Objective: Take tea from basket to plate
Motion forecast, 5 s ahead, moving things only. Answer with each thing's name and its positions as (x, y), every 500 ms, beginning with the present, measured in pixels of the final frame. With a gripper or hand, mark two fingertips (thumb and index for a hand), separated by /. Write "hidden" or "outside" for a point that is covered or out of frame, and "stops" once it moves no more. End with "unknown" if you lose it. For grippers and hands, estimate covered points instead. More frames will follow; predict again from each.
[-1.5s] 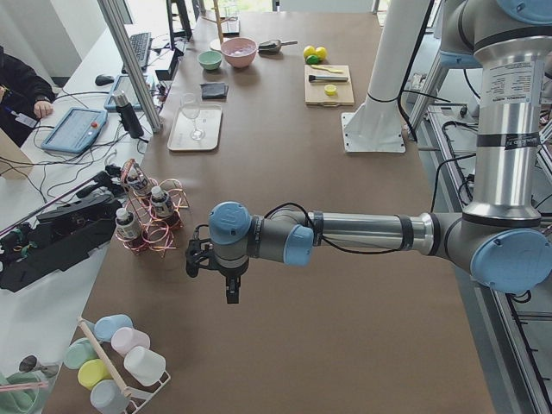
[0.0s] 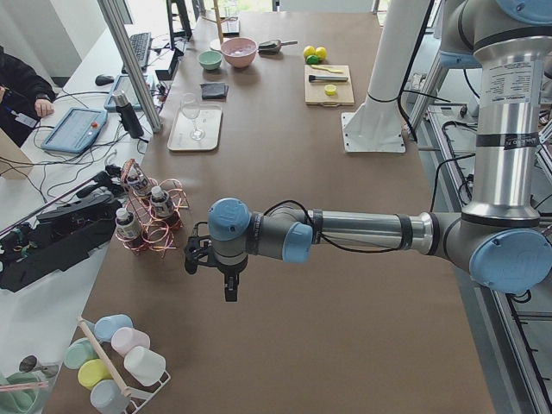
robot's left gripper: (232, 295)/(234, 264) (230, 293)/(232, 262) (228, 292)/(231, 261) (228, 291)/(231, 260) (228, 290)/(231, 260) (228, 290)/(231, 260) (229, 290)/(231, 260) (229, 290)/(232, 260) (228, 289)/(231, 259) (227, 287)/(229, 257) (223, 281)/(225, 251)

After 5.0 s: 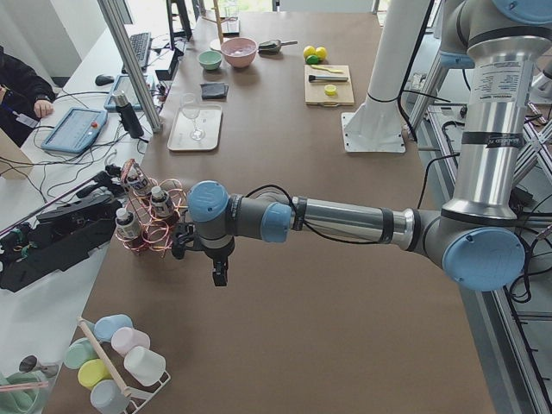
robot's left gripper: (223, 281)/(225, 251) (216, 284)/(219, 253) (177, 266)/(188, 236) (146, 225)/(170, 202) (145, 188)/(172, 176) (126, 165)/(158, 164) (110, 162)/(142, 163) (109, 163)/(140, 164) (115, 171)/(144, 171) (120, 173)/(140, 174) (120, 168)/(127, 168)

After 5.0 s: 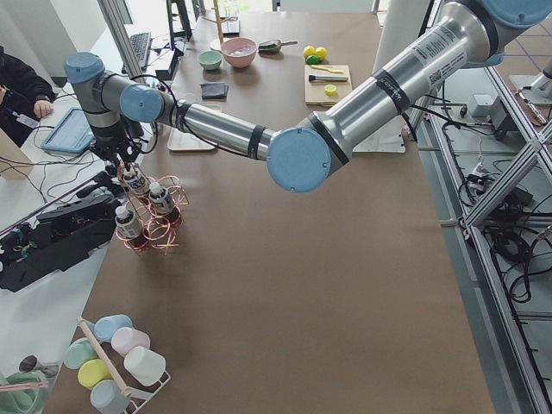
copper wire basket: (153, 213) (169, 207) (186, 200) (216, 192) (239, 176) (248, 153) (257, 131) (267, 118) (277, 114) stops
tea bottle with white cap: (137, 182) (154, 176) (171, 170) (199, 165) (223, 153) (233, 131) (243, 110) (254, 99) (263, 97) stops
tea bottle with white cap: (130, 227) (147, 222) (164, 218) (195, 210) (221, 193) (232, 168) (243, 143) (255, 130) (266, 128) stops
tea bottle with white cap: (164, 203) (180, 198) (196, 193) (225, 184) (248, 168) (257, 146) (266, 125) (276, 113) (286, 110) stops
person's hand: (35, 110)/(40, 117) (35, 109)/(38, 116) (34, 108)/(37, 114) (18, 90)/(17, 96) outside outside outside outside outside (5, 92)/(4, 99) (23, 104)/(28, 112)
robot's left gripper: (121, 169)/(128, 170) (127, 153)/(135, 154) (151, 149)/(159, 149) (191, 149)/(199, 149) (224, 128)/(231, 129) (243, 104)/(249, 104) (252, 85)/(258, 85) (263, 73)/(268, 73) (266, 74)/(272, 73) stops
robot's right gripper: (280, 5)/outside (280, 5)/outside (280, 5)/outside (281, 5)/outside (281, 6)/outside (278, 5)/outside (275, 9)/(275, 4) (259, 22)/(259, 15) (258, 26)/(259, 20) (263, 37)/(267, 33) (257, 53)/(265, 48)

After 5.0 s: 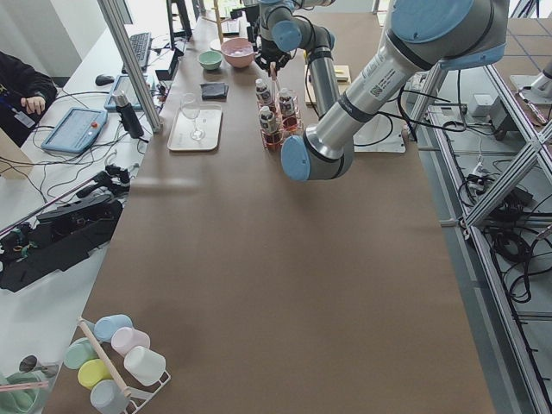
tea bottle with white cap: (265, 97) (265, 97) (266, 97) (267, 97) (267, 98) (265, 92) (261, 79) (256, 66) (230, 68) (207, 72) (201, 79)
tea bottle with white cap: (269, 128) (269, 128) (270, 128) (270, 128) (270, 128) (270, 129) (269, 129) (269, 128) (262, 127) (257, 126) (257, 131)
person's hand: (22, 103)/(28, 112) (26, 105)/(31, 114) (29, 107)/(35, 116) (33, 109)/(38, 117) stops
robot's left gripper: (269, 77)/(275, 76) (269, 77)/(275, 76) (269, 77)/(275, 77) (269, 79)/(275, 78) (269, 79)/(274, 79) (269, 79)/(274, 79) (269, 80)/(274, 79) (269, 79)/(274, 78) (267, 77)/(272, 76) (267, 74)/(273, 74) (254, 75)/(260, 75)
robot's right gripper: (257, 52)/(265, 47) (258, 71)/(268, 65) (257, 84)/(267, 76) (257, 87)/(266, 80) (260, 87)/(265, 84) (261, 83)/(265, 80) (258, 61)/(263, 58) (246, 41)/(251, 40) (219, 41)/(225, 40) (200, 52)/(205, 51) (196, 68)/(200, 67)

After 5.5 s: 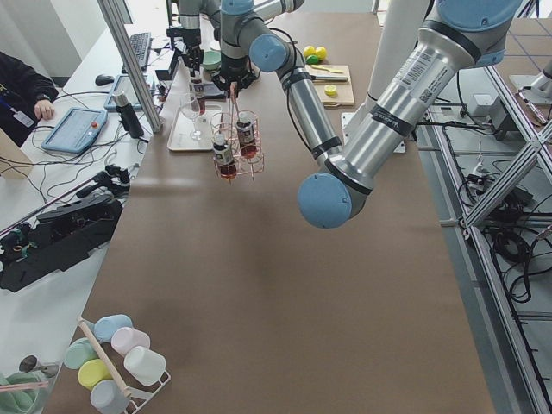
copper wire basket: (237, 141) (209, 162) (181, 180) (156, 193) (144, 200) (146, 202) (154, 205) (163, 209) (170, 212) stops
tea bottle with white cap: (224, 157) (192, 180) (161, 199) (132, 211) (118, 218) (119, 220) (128, 223) (137, 227) (145, 229) stops
tea bottle with white cap: (246, 136) (218, 158) (191, 176) (165, 188) (153, 195) (155, 197) (163, 200) (172, 202) (179, 204) stops
person's hand: (35, 110)/(39, 119) (35, 110)/(39, 119) (35, 110)/(39, 119) (35, 110)/(39, 119) (35, 110)/(38, 119) (33, 110)/(36, 118) (23, 100)/(24, 108) (13, 89)/(11, 96) (4, 80)/(0, 87) stops
robot's left gripper: (229, 97)/(236, 97) (191, 121)/(199, 120) (159, 132)/(167, 132) (127, 147)/(135, 147) (113, 164)/(121, 165) (116, 162)/(124, 164) (124, 163)/(132, 165) (130, 167)/(138, 169) (136, 172)/(143, 173) stops
robot's right gripper: (194, 77)/(198, 76) (195, 80)/(199, 79) (195, 81)/(199, 79) (194, 81)/(201, 78) (199, 70)/(207, 67) (224, 54)/(230, 50) (258, 36)/(258, 28) (276, 20)/(275, 12) (279, 12)/(279, 4) (279, 10)/(278, 2) (278, 9)/(276, 0)

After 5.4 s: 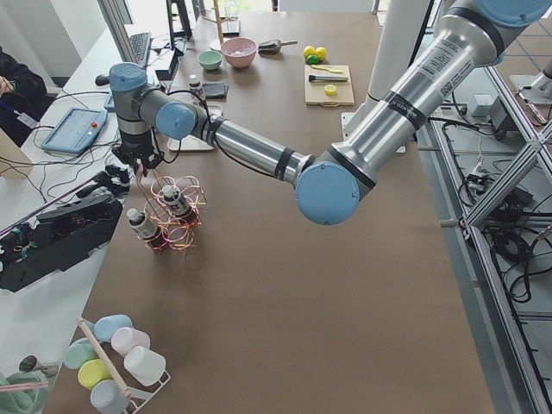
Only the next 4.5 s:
person's hand: (3, 80)/(0, 87) (3, 81)/(0, 88) (3, 75)/(0, 82) (3, 67)/(0, 75) (4, 61)/(0, 69) (5, 58)/(2, 65) (7, 54)/(3, 61) (9, 54)/(5, 61) (11, 57)/(6, 63) (11, 50)/(7, 57)
robot's left gripper: (138, 175)/(146, 176) (135, 174)/(148, 176) (127, 169)/(155, 174) (130, 166)/(159, 171) (131, 152)/(163, 155) (154, 142)/(183, 133) (165, 165)/(182, 143) (177, 210)/(188, 184) (195, 259)/(203, 232) (223, 285)/(226, 256)

